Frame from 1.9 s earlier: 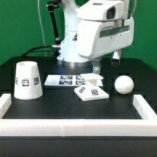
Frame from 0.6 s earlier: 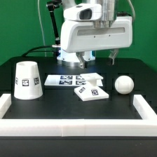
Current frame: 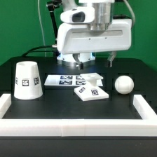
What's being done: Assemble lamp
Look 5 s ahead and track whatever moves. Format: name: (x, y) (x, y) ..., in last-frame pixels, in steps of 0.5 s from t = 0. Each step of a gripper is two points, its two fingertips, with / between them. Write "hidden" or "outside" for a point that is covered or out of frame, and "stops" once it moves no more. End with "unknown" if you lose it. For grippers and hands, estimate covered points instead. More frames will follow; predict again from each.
white square lamp base: (91, 88) (91, 88) (91, 88) (91, 88) (91, 88) (91, 89) (92, 90) (99, 96) (111, 101) (118, 105) (122, 108)
gripper: (82, 69)/(105, 67) (79, 72)/(101, 69) (80, 74)/(101, 71) (80, 77)/(101, 74) (80, 81)/(101, 78) (84, 80)/(99, 78) (84, 81)/(100, 78) (91, 87)/(108, 85) (104, 92)/(124, 90) (108, 95)/(129, 94) (117, 102)/(140, 100)

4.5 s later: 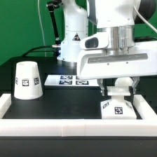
white square lamp base: (118, 105) (122, 108) (126, 110) (128, 112) stops
gripper: (108, 95)/(129, 94) (117, 102)/(140, 100) (117, 105)/(143, 102) (113, 91)/(141, 88) (110, 73)/(134, 71) (113, 72)/(137, 70) (112, 72)/(136, 70) (114, 76)/(137, 74) (114, 75)/(136, 74) (112, 79)/(134, 78) (113, 83)/(135, 81)

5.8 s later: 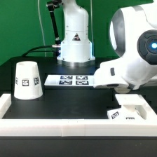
white lamp bulb: (123, 84) (120, 73) (117, 63) (111, 65) (104, 67) (95, 68) (92, 68) (97, 63) (102, 59) (109, 56) (118, 63)
gripper: (112, 88)/(133, 87) (113, 86)/(130, 83) (107, 67)/(126, 61) (107, 73)/(127, 67) (91, 69)/(111, 62) (84, 70)/(105, 65) (81, 64)/(102, 62) (83, 63)/(104, 61) (98, 49)/(119, 47) (97, 51)/(118, 51) (112, 58)/(132, 57)

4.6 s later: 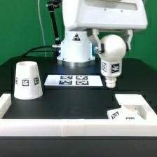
white lamp bulb: (112, 58) (120, 64) (121, 66) (124, 72) (130, 72) (130, 74) (129, 75) (129, 77) (129, 78) stops
gripper: (102, 52)/(122, 51) (110, 58)/(130, 57) (112, 61)/(131, 60) (115, 67)/(135, 65) (121, 67)/(140, 65) (121, 68)/(139, 66) (120, 72)/(139, 69) (119, 72)/(140, 70) (118, 72)/(140, 70) (119, 62)/(141, 60) (119, 64)/(141, 61)

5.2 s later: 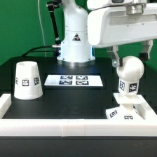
white lamp bulb: (130, 78) (134, 79) (134, 79) (134, 79) (134, 79) (133, 79) (131, 78) (130, 78) (131, 78) (133, 78) (133, 79)
gripper: (120, 65)/(142, 61) (122, 70)/(143, 63) (120, 73)/(141, 66) (122, 75)/(144, 68) (125, 74)/(142, 68) (121, 72)/(146, 69) (119, 69)/(145, 71) (119, 69)/(144, 72) (125, 67)/(143, 72) (124, 67)/(149, 73) (121, 71)/(153, 72)

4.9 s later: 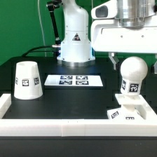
white lamp bulb: (133, 78) (133, 79) (133, 79) (133, 79) (133, 79) (131, 79) (133, 78) (130, 79) (128, 79) (131, 78) (131, 79)
gripper: (121, 70)/(152, 72) (121, 72)/(152, 70) (122, 75)/(147, 70) (127, 78)/(141, 70) (131, 78)/(135, 70) (131, 77)/(136, 71) (123, 75)/(143, 71) (118, 74)/(143, 73) (114, 73)/(141, 75) (119, 71)/(141, 76) (125, 70)/(141, 77)

